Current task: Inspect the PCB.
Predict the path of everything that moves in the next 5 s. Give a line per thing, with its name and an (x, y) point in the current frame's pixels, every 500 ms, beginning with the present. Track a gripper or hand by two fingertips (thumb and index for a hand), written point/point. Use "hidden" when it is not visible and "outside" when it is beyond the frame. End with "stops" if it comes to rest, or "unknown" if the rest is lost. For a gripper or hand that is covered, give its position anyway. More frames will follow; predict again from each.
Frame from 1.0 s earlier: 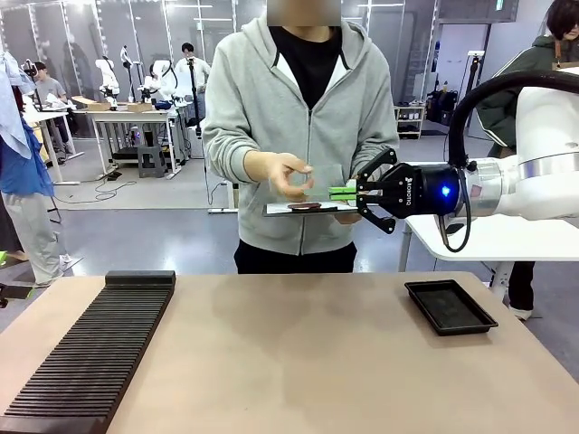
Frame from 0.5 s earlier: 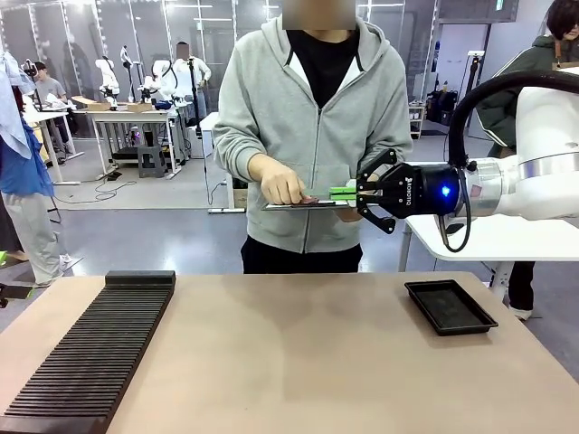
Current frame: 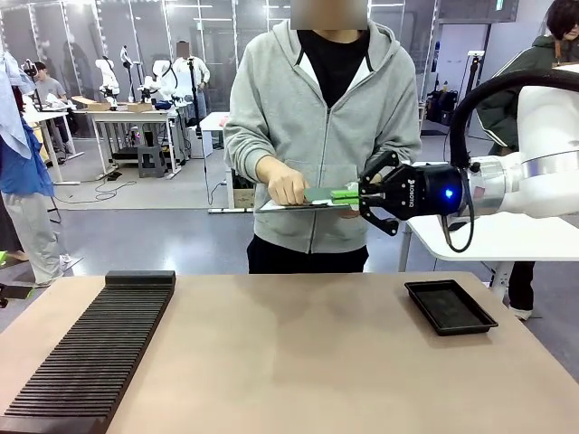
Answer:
green circuit board: (329, 195) (377, 210) (408, 227) (419, 236) (426, 250) (437, 264) (445, 280) (441, 290) (443, 297) (446, 303) (447, 307)
black clipboard: (308, 206) (309, 205) (302, 201) (295, 199) (301, 202) (297, 202) (292, 197) (295, 193) (283, 191) (286, 189) (292, 188)
red pen: (295, 202) (293, 166) (291, 162) (278, 161) (259, 162) (272, 164) (268, 165) (266, 154) (284, 140) (284, 159) (286, 173)
hand on the left: (306, 195)/(300, 203) (301, 167)/(298, 177) (296, 163)/(298, 171) (283, 162)/(284, 169) (264, 159)/(266, 170) (276, 164)/(280, 172) (271, 160)/(273, 172) (271, 150)/(273, 161) (290, 140)/(290, 151) (289, 158)/(284, 163) (291, 170)/(284, 174)
hand on the right: (348, 198)/(336, 212) (345, 197)/(333, 210) (339, 193)/(326, 207) (331, 193)/(318, 206) (331, 194)/(316, 209) (330, 193)/(316, 208) (330, 188)/(318, 203) (331, 185)/(317, 199) (326, 183)/(304, 197) (329, 180)/(306, 195) (335, 179)/(310, 194)
robot's right gripper: (333, 198)/(333, 196) (390, 226)/(389, 225) (429, 244)/(429, 243) (429, 250)/(429, 250) (437, 266)/(436, 265) (447, 276)/(447, 276) (453, 291)/(452, 291) (449, 301)/(448, 301) (454, 306)/(442, 301) (469, 306)/(438, 294) (473, 298)/(440, 287)

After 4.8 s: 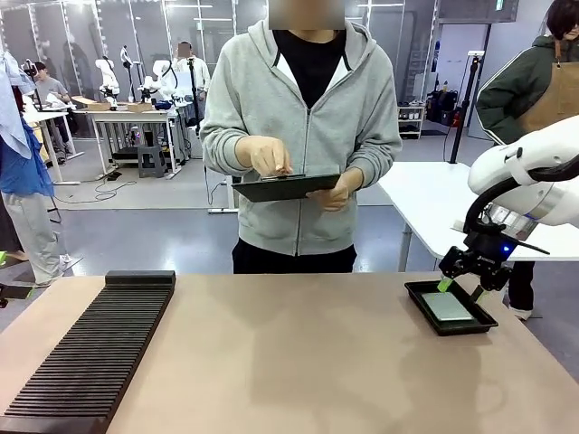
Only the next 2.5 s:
black clipboard: (288, 187) (298, 189) (308, 186) (314, 184) (307, 190) (303, 191)
red pen: (284, 170) (290, 178) (300, 177) (309, 177) (304, 185) (300, 186)
hand on the left: (289, 168)/(280, 171) (295, 173)/(290, 178) (281, 177)/(283, 193) (267, 179)/(275, 203) (266, 180)/(276, 197) (264, 182)/(277, 196)
hand on the right: (331, 179)/(307, 194) (341, 180)/(314, 194) (345, 175)/(319, 193) (343, 173)/(320, 192) (334, 182)/(314, 196) (336, 184)/(315, 197)

